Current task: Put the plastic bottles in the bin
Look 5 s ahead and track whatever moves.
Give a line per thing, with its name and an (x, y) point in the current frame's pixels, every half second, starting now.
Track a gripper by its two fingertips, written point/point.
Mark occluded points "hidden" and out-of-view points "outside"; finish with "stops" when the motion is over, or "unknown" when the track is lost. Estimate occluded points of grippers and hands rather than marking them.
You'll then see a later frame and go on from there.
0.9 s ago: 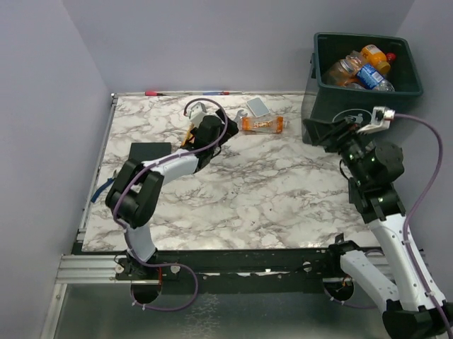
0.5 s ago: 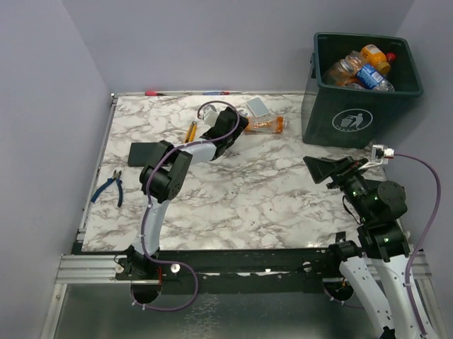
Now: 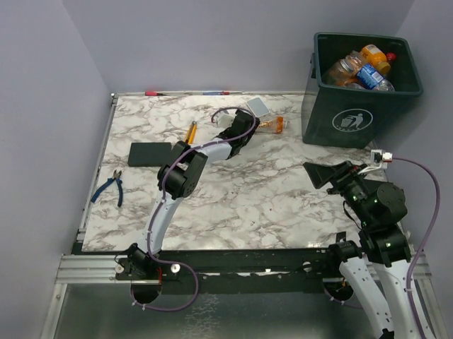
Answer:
crumpled clear bottle with orange label: (263, 124) (263, 126) (251, 132) (236, 133) (234, 136) (230, 135) (252, 100) (370, 14) (358, 18) (351, 13) (340, 18)
robot's left gripper: (246, 131)/(254, 118) (249, 123)/(250, 121) (236, 125)/(237, 123) (225, 120)/(227, 120) (228, 126)/(230, 126) (227, 124)/(228, 124) (201, 126)/(218, 123) (169, 152)/(193, 147) (163, 162)/(189, 160) stops
robot's right gripper: (306, 162)/(320, 164) (307, 167)/(322, 169) (296, 169)/(311, 170) (278, 172)/(288, 163) (245, 178)/(258, 168) (239, 166)/(244, 164) (261, 139)/(266, 137) (351, 51)/(357, 55) (340, 55)/(345, 58) (333, 50)/(338, 53) (325, 52)/(330, 54)

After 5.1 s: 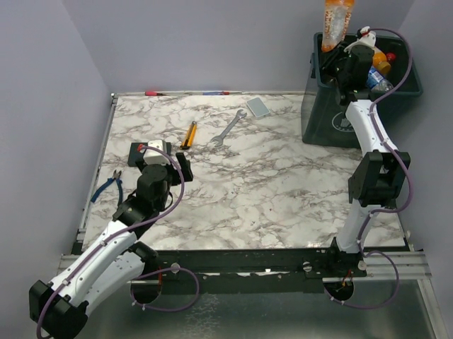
crumpled clear bottle with orange label: (337, 20) (338, 32) (338, 44) (338, 54) (338, 54) (338, 54) (338, 54) (337, 54) (324, 54) (292, 55) (279, 55)
dark green bin: (360, 90) (360, 90) (360, 90) (360, 90) (360, 90) (360, 90) (360, 90) (357, 90) (346, 90) (318, 88) (307, 87)
small grey rectangular pad: (258, 107) (258, 107) (258, 107) (258, 107) (258, 107) (258, 107) (258, 107) (258, 107) (256, 107) (249, 107) (246, 107)
robot's right gripper: (322, 55)/(328, 58) (323, 46)/(338, 53) (337, 37)/(355, 46) (335, 43)/(353, 49) (257, 130)/(277, 126) (314, 44)/(342, 52) (300, 72)/(324, 76) (311, 73)/(313, 74) (294, 75)/(296, 75) (262, 81)/(267, 80) (260, 69)/(287, 68)

